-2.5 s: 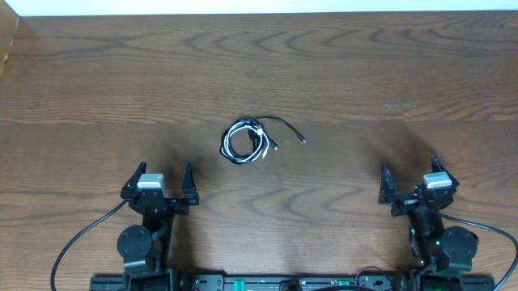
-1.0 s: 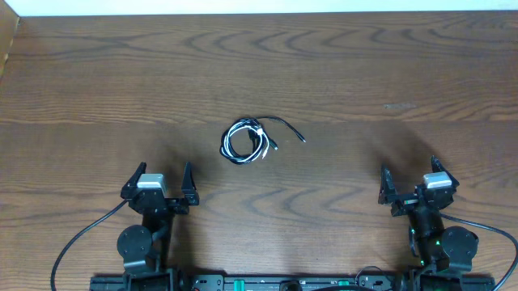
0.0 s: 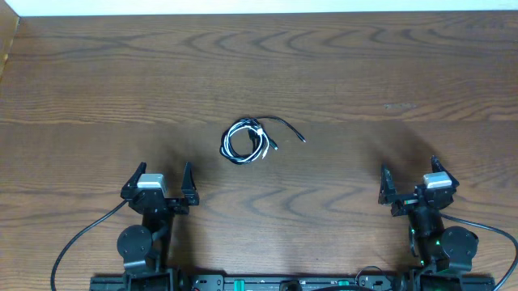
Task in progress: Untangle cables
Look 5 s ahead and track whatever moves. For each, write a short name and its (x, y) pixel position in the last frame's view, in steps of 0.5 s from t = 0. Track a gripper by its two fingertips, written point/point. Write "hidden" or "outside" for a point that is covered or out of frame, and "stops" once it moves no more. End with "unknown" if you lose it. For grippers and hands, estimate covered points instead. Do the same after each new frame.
robot's left gripper: (149, 162)/(191, 164) (149, 162)/(191, 164) (149, 162)/(191, 164) (149, 162)/(190, 164) (149, 162)/(191, 164) (149, 162)/(191, 164) (149, 162)/(191, 164) (149, 163)/(190, 164) (144, 157)/(187, 160) (140, 152)/(188, 159) (158, 125)/(201, 138)
robot's right gripper: (383, 166)/(428, 159) (383, 166)/(428, 159) (383, 166)/(428, 159) (383, 166)/(428, 159) (383, 166)/(428, 159) (383, 166)/(428, 159) (384, 165)/(430, 159) (386, 161)/(434, 153) (397, 157)/(453, 147) (397, 160)/(457, 150) (398, 137)/(460, 118)

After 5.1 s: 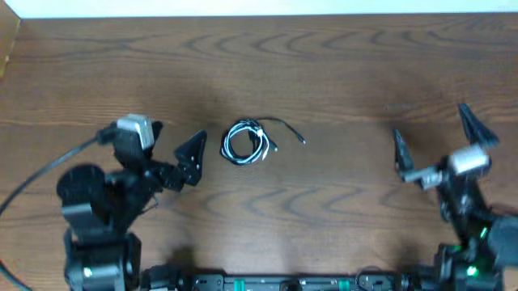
robot's left gripper: (165, 119)/(206, 133) (188, 124)/(218, 123) (194, 133)/(221, 126) (194, 140)/(221, 130) (199, 136)/(205, 134) (204, 133)/(205, 132) (207, 129)/(208, 129) (204, 119)/(211, 117) (217, 121)/(220, 120) (221, 122)/(236, 121) (220, 126)/(237, 126)
robot's right gripper: (393, 126)/(453, 102) (365, 76)/(399, 46) (348, 81)/(371, 63) (321, 93)/(340, 74) (315, 95)/(334, 77) (311, 97)/(312, 97) (298, 103)/(309, 100) (286, 115)/(304, 117) (269, 132)/(282, 133) (265, 138)/(277, 139) (266, 139)/(278, 140)

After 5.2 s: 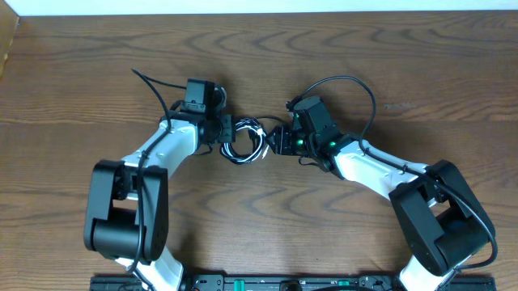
black cable: (252, 137) (233, 127) (230, 125) (231, 125) (234, 125) (239, 124) (243, 123) (247, 119) (261, 124) (272, 129) (274, 130)
white cable: (247, 140) (231, 131) (230, 130) (230, 130) (233, 129) (239, 128) (242, 128) (247, 122) (261, 127) (273, 133) (275, 133)
robot's left gripper: (220, 129)/(237, 129) (211, 132)/(214, 132) (201, 137)/(214, 132) (198, 127)/(219, 120) (202, 133)/(218, 129) (218, 130)/(227, 128) (218, 123)/(233, 120) (228, 125)/(232, 124) (244, 125)/(246, 125) (260, 131)/(261, 131) (261, 126)/(262, 126)
robot's right gripper: (266, 139)/(278, 140) (267, 139)/(278, 140) (267, 139)/(278, 140) (267, 140)/(278, 141) (266, 140)/(278, 141) (265, 130)/(280, 129) (258, 122)/(281, 115) (264, 121)/(286, 111) (276, 120)/(290, 113) (282, 132)/(293, 125) (287, 133)/(296, 128)

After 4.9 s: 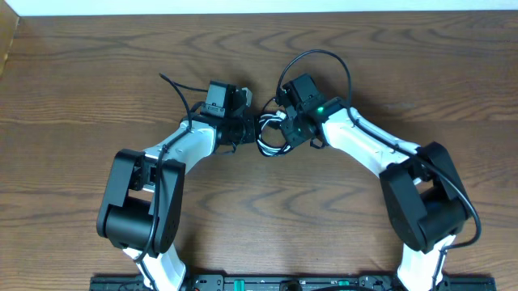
robot's left gripper: (260, 129)/(262, 129) (260, 125)/(261, 125) (257, 126)/(259, 126) (257, 127)/(258, 127) (257, 128)/(258, 128) (260, 130)/(262, 130) (259, 129)/(260, 129) (258, 129)/(261, 129) (257, 134)/(271, 134) stops
robot's right gripper: (286, 133)/(297, 127) (286, 123)/(290, 121) (285, 118)/(292, 115) (285, 117)/(291, 114) (287, 121)/(292, 119) (288, 120)/(291, 119) (299, 130)/(299, 130) (307, 136)/(307, 136) (296, 111)/(296, 111) (311, 130)/(311, 130) (318, 148)/(322, 148)

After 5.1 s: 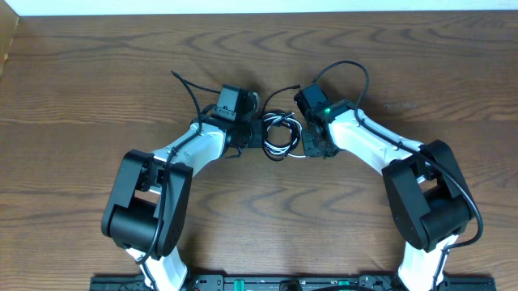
black cable: (280, 129) (280, 129) (280, 129) (278, 130) (277, 132) (275, 134) (273, 136) (272, 136) (271, 136) (269, 137) (267, 139)
white cable: (282, 135) (283, 133) (284, 133) (283, 134) (281, 135) (279, 136) (278, 138) (277, 139) (275, 140) (274, 141) (272, 142)
robot's right gripper: (317, 148)/(323, 147) (307, 135)/(319, 134) (293, 124)/(297, 123) (286, 125)/(292, 122) (286, 131)/(292, 128) (286, 127)/(286, 127) (286, 134)/(291, 131) (284, 130)/(289, 127) (286, 134)/(286, 134) (279, 140)/(281, 138) (275, 141)/(278, 136)

